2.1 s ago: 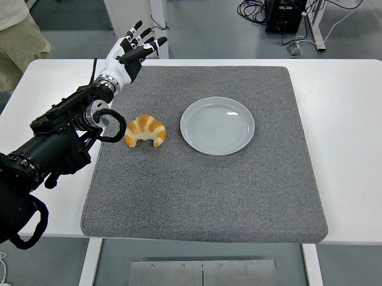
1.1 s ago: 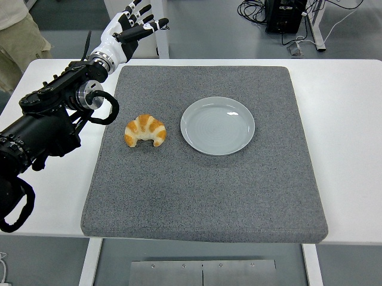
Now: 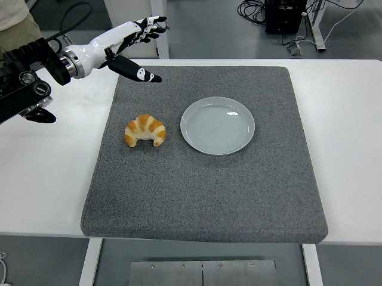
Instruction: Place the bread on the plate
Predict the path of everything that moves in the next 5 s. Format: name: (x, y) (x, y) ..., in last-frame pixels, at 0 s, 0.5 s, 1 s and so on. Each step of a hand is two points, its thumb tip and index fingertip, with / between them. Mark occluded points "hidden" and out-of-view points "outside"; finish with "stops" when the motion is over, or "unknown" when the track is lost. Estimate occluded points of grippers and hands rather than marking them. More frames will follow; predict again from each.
golden croissant: (145, 130) (145, 130) (145, 130) (145, 130) (145, 130) (146, 128) (153, 128) (150, 83) (152, 51) (199, 47) (241, 63)
black and white robot hand: (161, 80)/(166, 18) (149, 121)/(167, 67) (141, 148)/(165, 99) (140, 143)/(160, 95) (146, 141)/(164, 95) (150, 140)/(165, 100) (155, 139)/(167, 120) (153, 94)/(167, 75) (154, 63)/(169, 43) (199, 59)/(217, 40) (241, 74)/(261, 57)

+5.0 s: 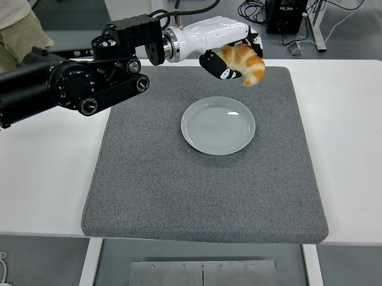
golden croissant: (241, 63) (240, 98) (219, 121) (216, 126) stops
black and white robot hand: (241, 74)/(261, 57) (240, 107)/(259, 92) (220, 129)/(236, 116) (217, 134)/(232, 120) (221, 136)/(249, 97) (209, 110)/(245, 61) (206, 65)/(232, 0) (195, 41)/(184, 0) (171, 45)/(149, 0) (162, 49)/(135, 18) (162, 52)/(134, 30)

